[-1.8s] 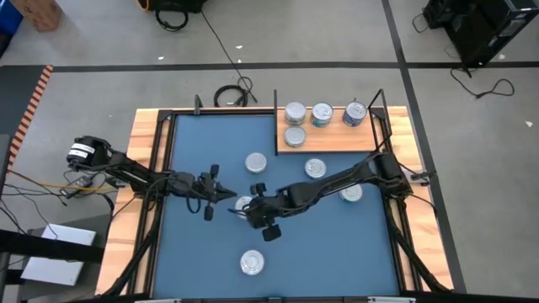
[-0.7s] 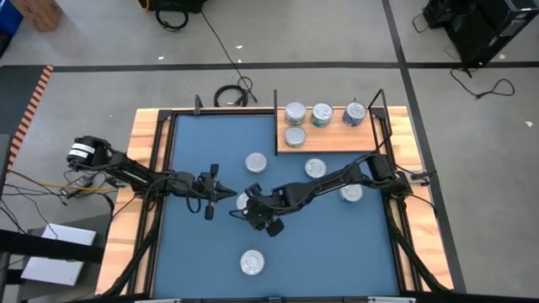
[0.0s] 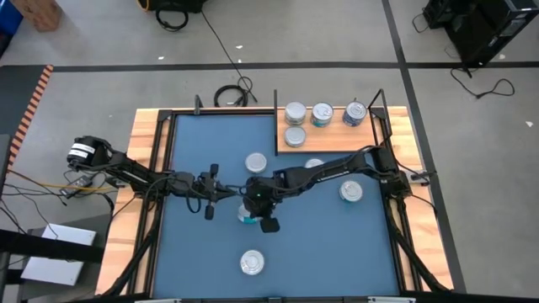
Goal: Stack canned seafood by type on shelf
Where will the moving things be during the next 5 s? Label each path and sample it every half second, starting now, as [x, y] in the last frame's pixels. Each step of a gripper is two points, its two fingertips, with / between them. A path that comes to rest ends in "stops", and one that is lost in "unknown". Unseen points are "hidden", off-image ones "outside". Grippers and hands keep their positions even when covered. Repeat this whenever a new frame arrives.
teal-labelled seafood can: [248, 213] [275, 186] [303, 160] [318, 143] [320, 137] stops
robot's left gripper: [237, 194]/[237, 194] [237, 194]/[237, 194] [237, 194]/[237, 194] [237, 194]/[237, 194] [237, 194]/[237, 194] [237, 194]/[237, 194] [237, 194]/[237, 194] [237, 194]/[237, 194] [243, 213]/[243, 213] [243, 219]/[242, 221] [244, 212]/[243, 215]
robot's right gripper: [251, 218]/[251, 218] [268, 207]/[268, 207] [300, 168]/[300, 168] [317, 150]/[317, 150] [318, 141]/[318, 141] [317, 138]/[317, 138] [316, 139]/[316, 138] [314, 144]/[316, 137] [301, 175]/[301, 174] [312, 180]/[314, 176] [314, 178]/[315, 174]

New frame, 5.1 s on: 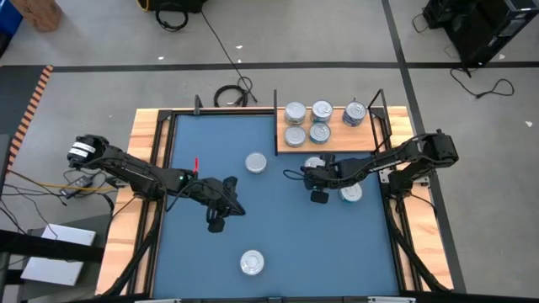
blue-labelled seafood can: [315, 168] [298, 195] [287, 209] [288, 206] [288, 204] [290, 202] [292, 202] hidden hidden hidden [308, 183]
robot's right gripper: [314, 177]/[315, 175] [299, 203]/[299, 202] [287, 211]/[288, 211] [288, 207]/[288, 207] [288, 203]/[289, 200] [286, 196]/[289, 188] [290, 203]/[294, 189] [292, 207]/[297, 192] [294, 207]/[297, 197] [295, 208]/[298, 200] [304, 193]/[306, 185]

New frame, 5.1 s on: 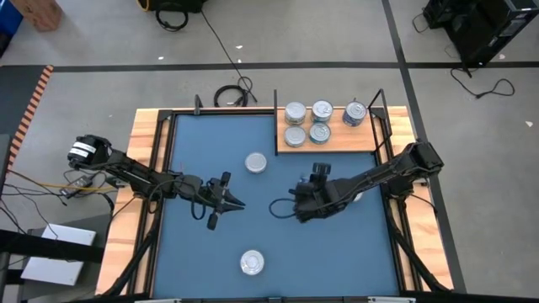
blue-labelled seafood can: [308, 183] [314, 167] [321, 150] [334, 140] [351, 140] [360, 137] stops
robot's right gripper: [309, 188]/[311, 180] [314, 176]/[314, 169] [321, 158]/[321, 154] [331, 148]/[332, 143] [348, 146]/[351, 140] [355, 142]/[359, 137] [352, 140]/[356, 134] [354, 140]/[357, 134] [354, 144]/[359, 135] stops

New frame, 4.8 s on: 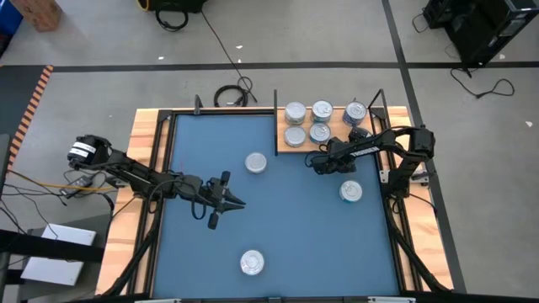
robot's left gripper: [245, 205]/[244, 208] [245, 205]/[244, 208] [245, 205]/[244, 208] [245, 205]/[244, 208] [245, 205]/[244, 208] [245, 205]/[244, 208] [245, 203]/[245, 206] [245, 205]/[244, 208] [245, 206]/[244, 209] [247, 193]/[247, 196] [247, 176]/[247, 176]
robot's right gripper: [354, 144]/[359, 134] [352, 146]/[359, 134] [346, 144]/[355, 133] [352, 145]/[357, 138] [357, 143]/[357, 143] [355, 142]/[355, 142] [353, 141]/[354, 141] [346, 142]/[346, 141] [358, 144]/[358, 144] [360, 140]/[360, 140] [351, 141]/[351, 141]

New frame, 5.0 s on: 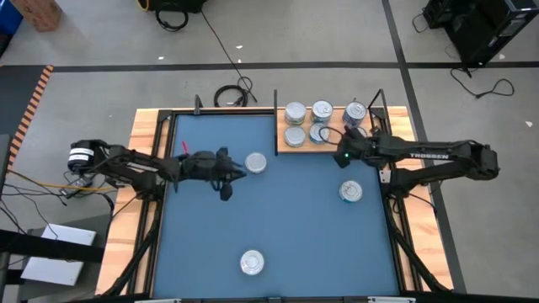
silver seafood can: [256, 163] [256, 163] [259, 164] [260, 199] [256, 205] [264, 209] [275, 212] stops
robot's left gripper: [247, 176]/[247, 176] [249, 166]/[249, 166] [254, 168]/[254, 168] [255, 199]/[255, 199] [247, 196]/[247, 196] [246, 203]/[246, 203] [261, 211]/[261, 211] [267, 209]/[267, 209] stops
robot's right gripper: [351, 141]/[351, 141] [329, 155]/[330, 154] [315, 162]/[316, 162] [313, 164]/[313, 164] [287, 190]/[287, 189] [274, 204]/[274, 203] [279, 210]/[279, 208] [293, 216]/[293, 215] [307, 213]/[307, 212] [290, 226]/[291, 224] [284, 224]/[284, 216]

